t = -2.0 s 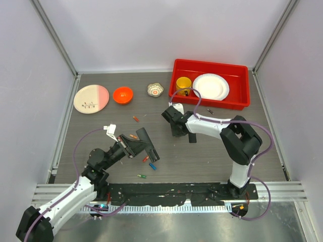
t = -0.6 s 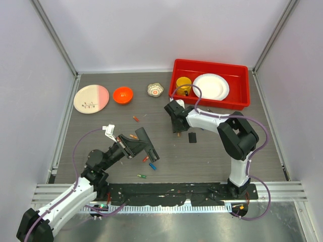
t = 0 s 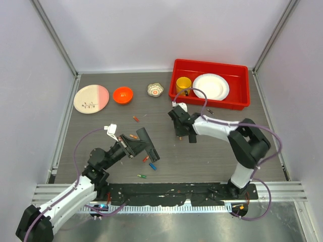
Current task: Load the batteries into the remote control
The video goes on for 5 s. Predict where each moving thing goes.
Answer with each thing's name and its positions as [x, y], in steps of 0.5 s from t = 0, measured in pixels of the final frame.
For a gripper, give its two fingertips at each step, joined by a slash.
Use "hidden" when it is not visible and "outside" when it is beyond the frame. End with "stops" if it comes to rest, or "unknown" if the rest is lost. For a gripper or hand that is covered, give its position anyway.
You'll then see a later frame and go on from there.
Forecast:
black remote control: [148, 145] [155, 140] [159, 138] [162, 137] [162, 136] [163, 136] [162, 135] stops
robot's left gripper: [149, 142]/[150, 142] [156, 137]/[156, 137] [162, 136]/[162, 135] [165, 134]/[165, 133] [165, 134]/[165, 133] [165, 133]/[165, 132] [165, 131]/[165, 131] [165, 130]/[165, 130] stops
robot's right gripper: [179, 134]/[180, 134] [170, 137]/[170, 137] [167, 140]/[167, 139] [165, 140]/[165, 140] [165, 141]/[165, 141] [164, 143]/[164, 143] [163, 143]/[163, 143] [162, 144]/[165, 142] [158, 143]/[166, 139] [158, 139]/[170, 134] [170, 136]/[181, 134]

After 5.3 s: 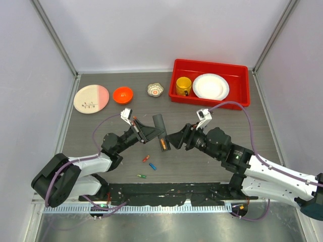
black remote control: [161, 133] [161, 133] [161, 133] [160, 133] [160, 132] [160, 132] [160, 132] [160, 131] [158, 129] stops
orange battery: [163, 144] [163, 145] [163, 145] [163, 145] [163, 145] [162, 144] [162, 144] [162, 143] [161, 140] stops
robot's left gripper: [163, 129]/[163, 129] [163, 129]/[163, 129] [163, 129]/[163, 129] [163, 129]/[163, 129] [163, 129]/[163, 129] [163, 129]/[163, 129] [162, 128]/[162, 128] [162, 128]/[162, 127] [159, 124]/[159, 124] stops
robot's right gripper: [166, 137]/[174, 135] [159, 142]/[166, 140] [159, 140]/[164, 139] [159, 140]/[164, 140] [159, 139]/[164, 139] [159, 137]/[163, 138] [158, 136]/[161, 138] [159, 137]/[162, 138] [164, 139]/[168, 139] stops

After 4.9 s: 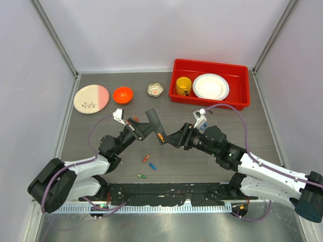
robot's right gripper: [164, 138]/[170, 139] [165, 137]/[171, 138] [163, 139]/[169, 140] [163, 139]/[169, 140] [162, 135]/[167, 136] [159, 132]/[165, 135] stops

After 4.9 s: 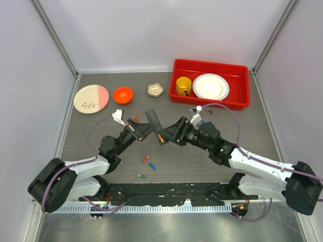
robot's right gripper: [159, 132]/[164, 136] [157, 131]/[163, 135] [158, 132]/[163, 135] [158, 132]/[163, 135] [159, 132]/[161, 133] [158, 132]/[161, 133] [157, 132]/[159, 133] [156, 134]/[158, 134] [155, 137]/[159, 139] [161, 134]/[165, 135] [161, 136]/[165, 137]

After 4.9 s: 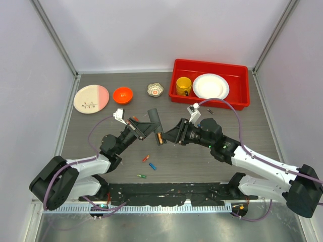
black remote control: [157, 127] [157, 127] [157, 127] [157, 127] [157, 127] [153, 130] [142, 134] [138, 137] [137, 138] [136, 137] [133, 138]
orange battery: [159, 138] [159, 138] [159, 138] [159, 139] [159, 139] [156, 142] [145, 146] [140, 149] [140, 149] [138, 149] [136, 150]
robot's left gripper: [159, 123]/[159, 122] [159, 123]/[159, 123] [159, 123]/[159, 123] [159, 123]/[159, 123] [159, 123]/[159, 123] [155, 126]/[156, 125] [143, 130]/[143, 130] [140, 133]/[140, 132] [139, 133]/[140, 133] [137, 132]/[137, 132] [134, 133]/[134, 133]
robot's right gripper: [162, 136]/[165, 137] [161, 136]/[164, 137] [160, 136]/[162, 137] [161, 137]/[164, 137] [160, 137]/[165, 138] [177, 126]/[184, 127] [168, 150]/[176, 148] [152, 166]/[158, 161] [152, 165]/[158, 160] [153, 167]/[161, 161] [152, 168]/[160, 162]

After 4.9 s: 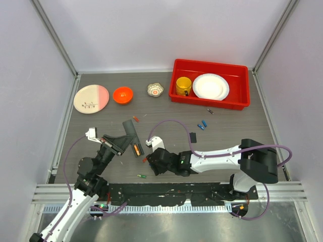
blue battery: hidden hidden hidden hidden hidden hidden [179, 153] [178, 153] hidden [172, 135] [168, 129]
robot's right gripper: [152, 168]/[160, 162] [153, 170]/[160, 165] [155, 167]/[157, 165] [168, 160]/[169, 159] [180, 155]/[182, 154] [176, 151]/[181, 149] [177, 151]/[181, 149] [179, 149]/[179, 149] [181, 137]/[181, 137] [177, 133]/[178, 137] [172, 128]/[179, 134]

